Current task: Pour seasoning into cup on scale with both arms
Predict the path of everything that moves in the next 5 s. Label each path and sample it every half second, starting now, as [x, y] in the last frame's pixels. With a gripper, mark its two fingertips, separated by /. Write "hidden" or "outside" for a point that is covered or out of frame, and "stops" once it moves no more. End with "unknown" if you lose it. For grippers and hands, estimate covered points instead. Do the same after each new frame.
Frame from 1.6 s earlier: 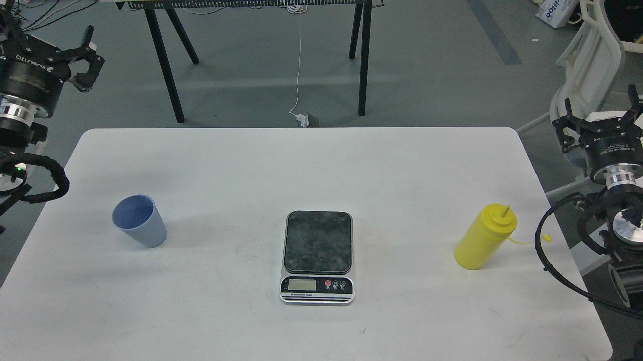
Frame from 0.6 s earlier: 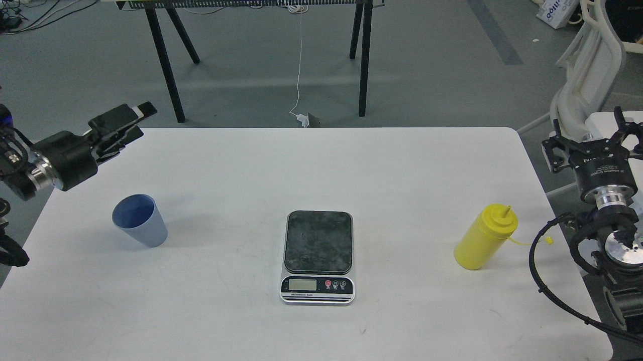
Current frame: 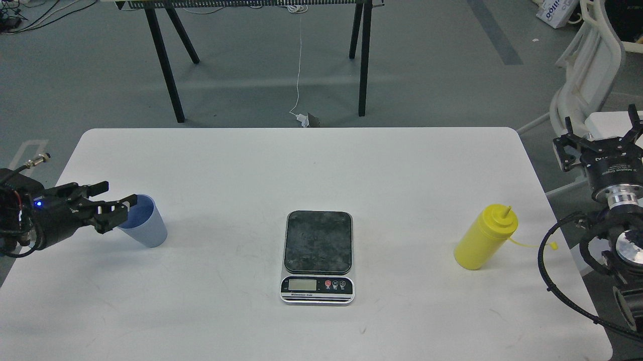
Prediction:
blue plastic cup: [141, 221] [148, 204] [197, 195] [308, 201] [324, 217] [316, 224] stops
robot's left gripper: [136, 202]/[113, 190] [127, 211]/[125, 210] [175, 166]/[173, 165] [306, 185]/[305, 183] [313, 206]/[311, 203] [318, 222]/[300, 196] [313, 64]/[293, 85] outside outside/[127, 0] outside/[128, 9] outside/[124, 17]
robot's right gripper: [630, 107]/[571, 118] [634, 108]/[575, 119] [636, 114]/[577, 125] outside/[598, 125] outside/[609, 124] outside/[616, 125] outside/[595, 184] [572, 271]/[522, 283] [515, 266]/[469, 278] [506, 241]/[463, 252] [502, 215]/[467, 223]

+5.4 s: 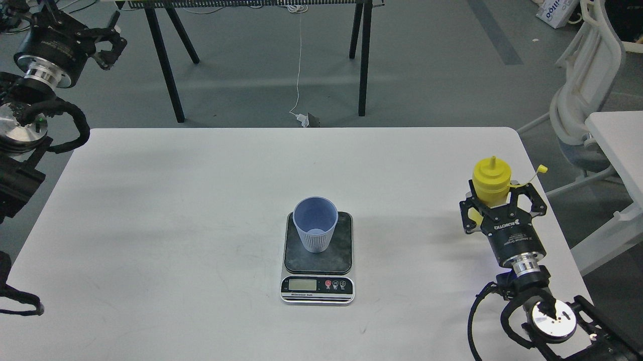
yellow squeeze bottle: [489, 193] [437, 116] [385, 49] [327, 108] [303, 135] [309, 135] [457, 47] [513, 122] [493, 176] [491, 212] [494, 224]
robot's left gripper: outside/[117, 15] [115, 31]/[159, 66] [99, 28]/[147, 60] [94, 26]/[143, 57] [96, 26]/[145, 58] [99, 26]/[147, 59] [96, 21]/[145, 54] [90, 22]/[138, 57] [83, 24]/[132, 59] [85, 22]/[133, 58] [88, 22]/[136, 58]
robot's right gripper: [489, 179]/[475, 182] [513, 17]/[499, 31] [354, 51]/[356, 60] [305, 124]/[312, 122] [287, 154]/[293, 149] [296, 150]/[301, 144] [419, 27]/[419, 37] [523, 92]/[509, 102] [488, 162]/[474, 165] [497, 196]/[479, 199] [513, 222]/[470, 229]

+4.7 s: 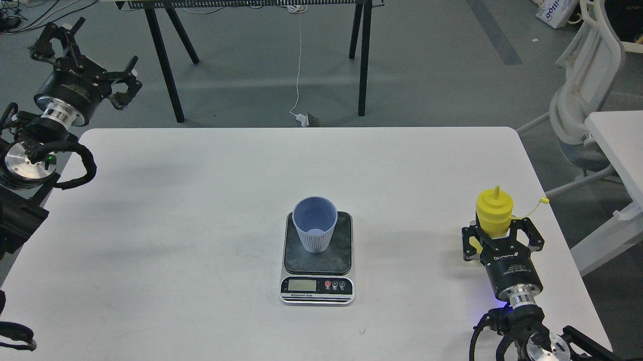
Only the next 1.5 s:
yellow squeeze bottle: [492, 221] [495, 227] [498, 234] [499, 238]
robot's right gripper: [500, 208]/[477, 211] [515, 231]/[470, 237] [541, 264]/[495, 275] outside/[635, 183]

